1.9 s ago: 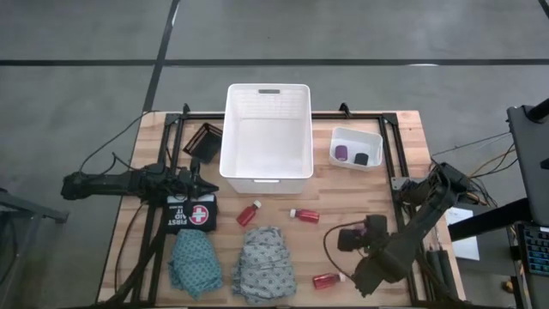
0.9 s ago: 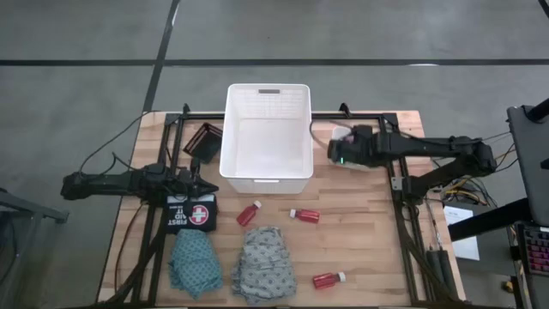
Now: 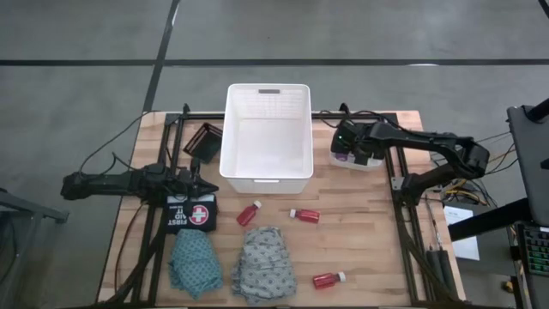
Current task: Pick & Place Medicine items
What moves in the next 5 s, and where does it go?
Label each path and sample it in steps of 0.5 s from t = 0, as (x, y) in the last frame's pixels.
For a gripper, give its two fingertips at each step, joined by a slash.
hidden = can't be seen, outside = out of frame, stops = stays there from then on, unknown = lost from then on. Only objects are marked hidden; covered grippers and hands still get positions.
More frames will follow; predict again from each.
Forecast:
robot's right gripper: (347, 149)/(357, 151) (345, 149)/(359, 152) (344, 149)/(359, 151) (340, 144)/(355, 145) (326, 163)/(342, 157) (316, 173)/(330, 164) (312, 195)/(323, 180) (319, 208)/(330, 190) (307, 223)/(313, 199) (319, 213)/(320, 187) (331, 206)/(331, 182)

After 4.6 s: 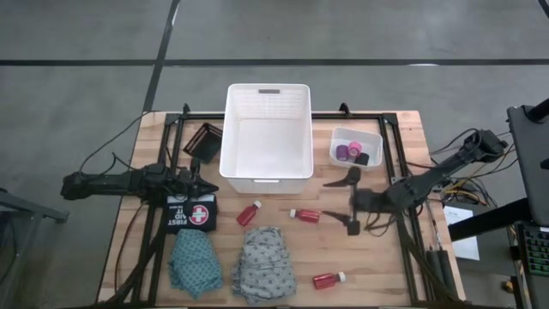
robot's left gripper: (218, 189)/(218, 190) (218, 189)/(218, 190) (218, 189)/(218, 189) (218, 189)/(218, 189) (218, 189)/(218, 190) (218, 189)/(218, 189) (217, 185)/(217, 185) (220, 193)/(220, 193) (222, 202)/(222, 202) (230, 201)/(234, 208) (237, 198)/(246, 212)

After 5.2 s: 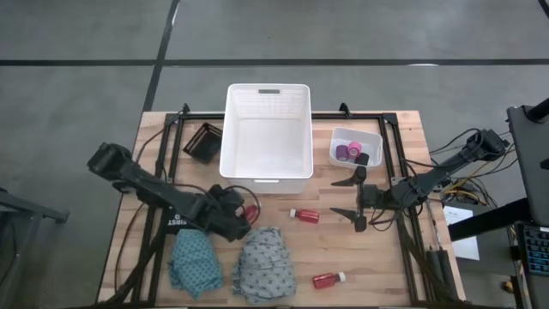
red bottle with white cap: (249, 214) (249, 214) (249, 214) (247, 213) (246, 212) (244, 210) (242, 207) (224, 202) (204, 183) (197, 155) hidden
robot's left gripper: (238, 200)/(247, 213) (241, 203)/(250, 214) (243, 204)/(251, 215) (239, 205)/(247, 216) (242, 207)/(247, 215) (242, 208)/(247, 215) (243, 207)/(248, 215) (218, 207)/(225, 212) (198, 186)/(206, 190) (192, 157)/(202, 157) (200, 142)/(209, 144)

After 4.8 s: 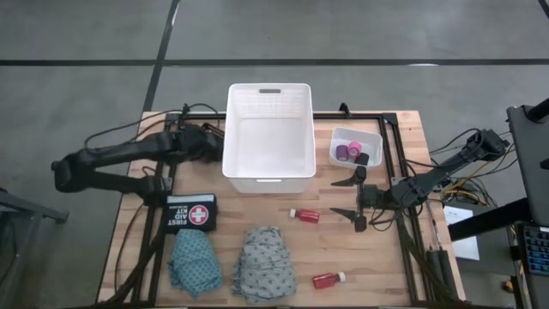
robot's left gripper: (201, 145)/(210, 147) (200, 143)/(209, 146) (201, 149)/(209, 152) (201, 149)/(210, 153) (203, 145)/(212, 149) (207, 148)/(215, 152) (212, 149)/(219, 156) (209, 165)/(214, 175) (207, 170)/(211, 181) stops

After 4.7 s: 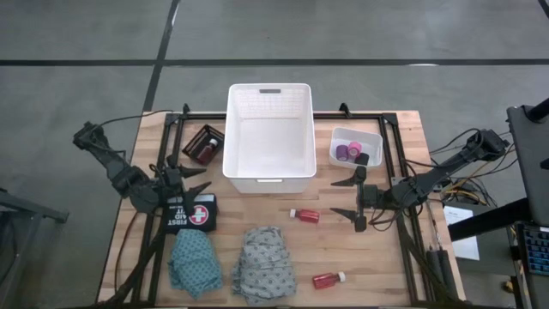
robot's right gripper: (329, 208)/(330, 185) (329, 208)/(330, 185) (329, 208)/(330, 185) (327, 207)/(328, 185) (322, 213)/(327, 193) (305, 223)/(310, 204) (302, 221)/(307, 203) (303, 225)/(307, 208) stops

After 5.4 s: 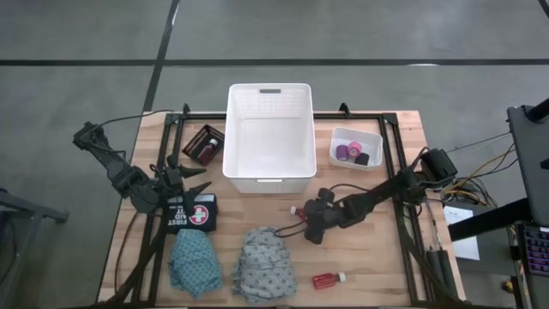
red bottle with white cap: (305, 215) (289, 214) (262, 204) (248, 188) (242, 191) stops
robot's left gripper: (207, 170)/(211, 182) (207, 170)/(211, 182) (207, 170)/(211, 182) (207, 170)/(211, 182) (207, 170)/(211, 182) (211, 182)/(213, 194) (222, 190)/(223, 204) (230, 184)/(231, 196) (229, 189)/(227, 201) (232, 185)/(231, 196) (232, 185)/(231, 197)
robot's right gripper: (303, 220)/(306, 210) (287, 220)/(290, 209) (259, 209)/(263, 195) (241, 189)/(251, 180) (235, 194)/(246, 186) stops

